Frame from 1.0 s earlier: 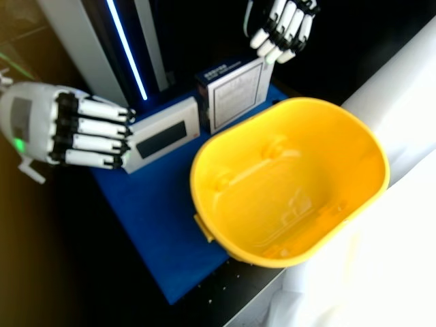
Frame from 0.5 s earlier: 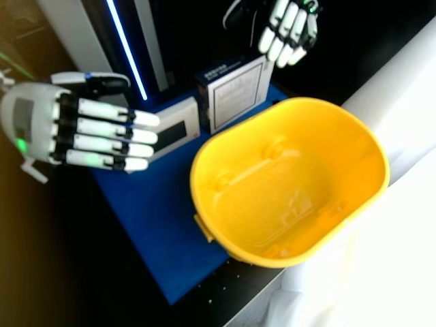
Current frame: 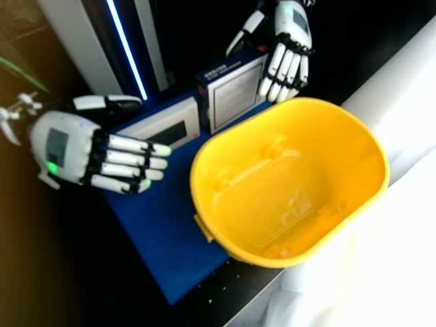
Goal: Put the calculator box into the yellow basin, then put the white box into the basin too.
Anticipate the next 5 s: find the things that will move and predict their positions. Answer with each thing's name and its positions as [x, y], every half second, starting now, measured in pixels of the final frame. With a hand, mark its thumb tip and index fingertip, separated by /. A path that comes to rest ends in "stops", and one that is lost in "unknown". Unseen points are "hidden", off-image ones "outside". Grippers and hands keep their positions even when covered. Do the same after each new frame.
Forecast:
dark blue and white calculator box: [235, 93] [235, 93] [237, 59] [250, 67] [269, 103] [289, 139] [297, 159] [296, 170] [296, 180] [296, 184] [296, 184]
white box with dark rectangle: [160, 135] [160, 135] [161, 127] [162, 124] [163, 125] [164, 126] [164, 120] [165, 109] [165, 98] [163, 86] [158, 73]
left robot hand: [141, 103]/[170, 151] [136, 125]/[171, 159] [132, 122]/[165, 145] [133, 122]/[164, 140] [136, 125]/[165, 142] [138, 127]/[167, 144] [139, 122]/[168, 138] [137, 114]/[168, 127] [136, 105]/[168, 117] [130, 91]/[164, 104] [123, 73]/[158, 89]
right robot hand: [228, 55]/[262, 95] [228, 60]/[261, 106] [240, 40]/[261, 65] [257, 48]/[274, 67] [278, 72]/[295, 98] [298, 97]/[316, 129] [311, 106]/[345, 141] [319, 105]/[379, 140] [327, 105]/[413, 138] [336, 111]/[427, 145] [345, 121]/[428, 157]

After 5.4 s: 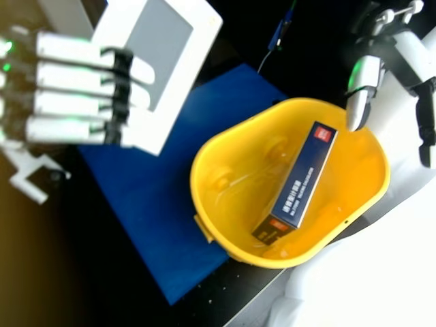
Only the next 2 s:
white box with dark rectangle: [154, 63] [201, 80] [248, 98] [258, 136] [260, 179]
left robot hand: [117, 59]/[153, 78] [169, 84]/[207, 98] [222, 108]/[262, 119] [236, 111]/[296, 123] [240, 108]/[326, 123]
right robot hand: [353, 130]/[429, 167] [349, 129]/[426, 166] [345, 127]/[424, 164] [347, 122]/[424, 156] [351, 115]/[424, 146]

